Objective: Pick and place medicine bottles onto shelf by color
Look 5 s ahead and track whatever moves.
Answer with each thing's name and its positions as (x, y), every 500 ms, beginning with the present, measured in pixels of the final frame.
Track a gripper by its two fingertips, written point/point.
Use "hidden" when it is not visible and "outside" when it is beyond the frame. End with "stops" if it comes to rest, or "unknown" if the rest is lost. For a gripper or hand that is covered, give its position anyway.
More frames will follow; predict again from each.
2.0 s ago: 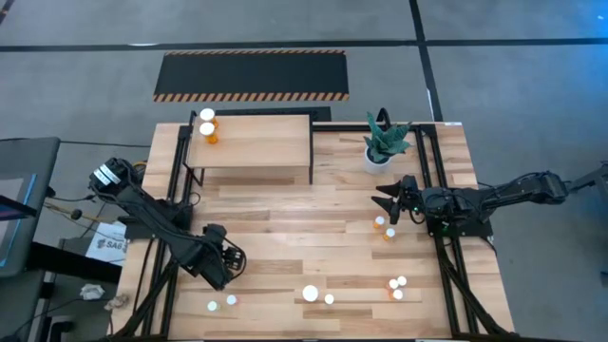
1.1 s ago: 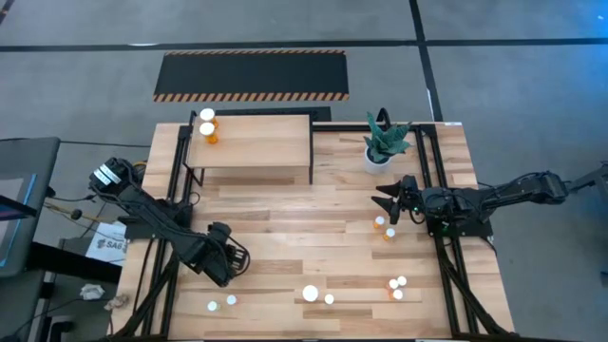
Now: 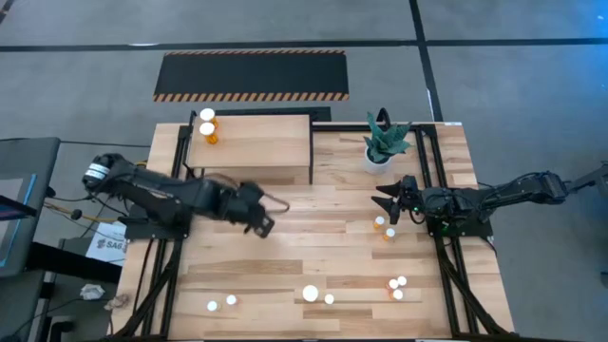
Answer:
robot's left gripper: (261, 208)/(265, 212) (263, 164)/(267, 168) (240, 129)/(244, 133) (235, 119)/(239, 123) (238, 118)/(242, 121) (236, 114)/(241, 117) (235, 113)/(240, 116) (233, 112)/(238, 115) (236, 117)/(241, 120) stops

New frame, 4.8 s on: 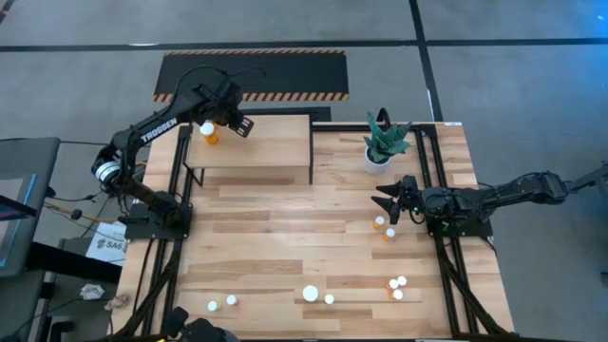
robot's left gripper: (233, 117)/(238, 120) (234, 117)/(239, 120) (233, 116)/(238, 119) (234, 118)/(239, 121) (234, 117)/(240, 121) (232, 115)/(240, 120) (231, 109)/(241, 116) (232, 99)/(244, 107) (247, 104)/(257, 114) (273, 156)/(279, 169) (257, 233)/(265, 247)

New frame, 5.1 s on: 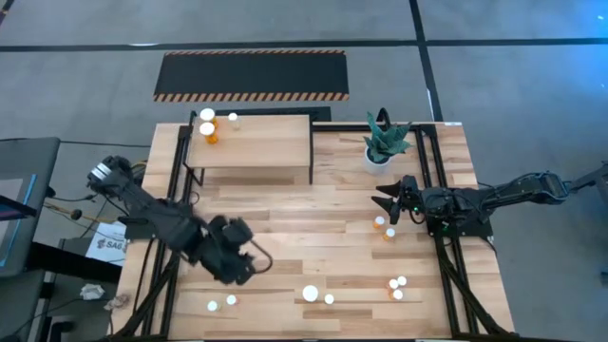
robot's left gripper: (244, 244)/(253, 257) (205, 283)/(217, 294) (203, 300)/(212, 313) (207, 297)/(216, 311) (209, 297)/(218, 311) (212, 301)/(217, 309) (214, 301)/(218, 307) (220, 268)/(223, 274) (241, 221)/(244, 226) (250, 165)/(255, 169) (243, 140)/(247, 144)

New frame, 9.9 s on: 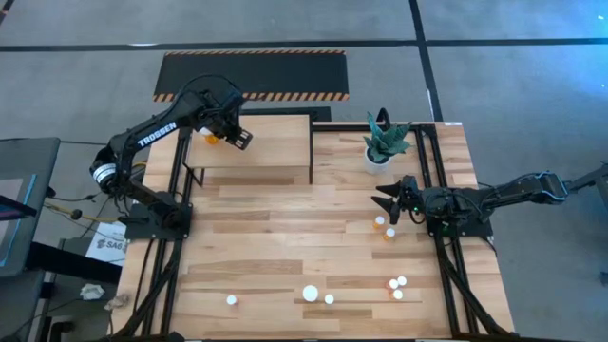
robot's left gripper: (230, 134)/(235, 137) (228, 133)/(233, 136) (227, 132)/(235, 137) (230, 129)/(237, 134) (228, 126)/(236, 130) (227, 125)/(235, 129) (229, 123)/(237, 128) (227, 122)/(235, 126) (227, 117)/(236, 123) (250, 130)/(257, 138) (278, 180)/(284, 189)

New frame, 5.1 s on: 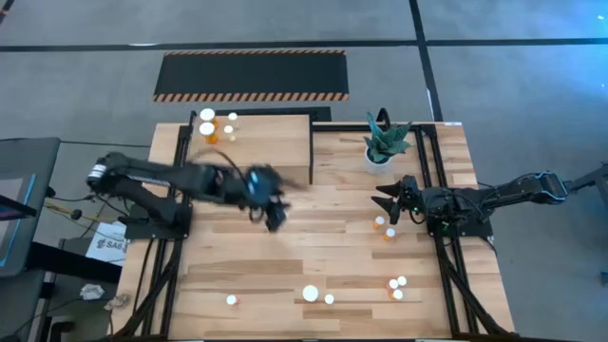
robot's left gripper: (286, 196)/(292, 206) (285, 252)/(293, 261) (237, 284)/(248, 293) (228, 295)/(239, 303) (228, 294)/(240, 301) (230, 295)/(241, 302) (233, 298)/(240, 302) (236, 297)/(242, 301) (263, 274)/(267, 279) (288, 224)/(292, 230) (278, 165)/(282, 170)

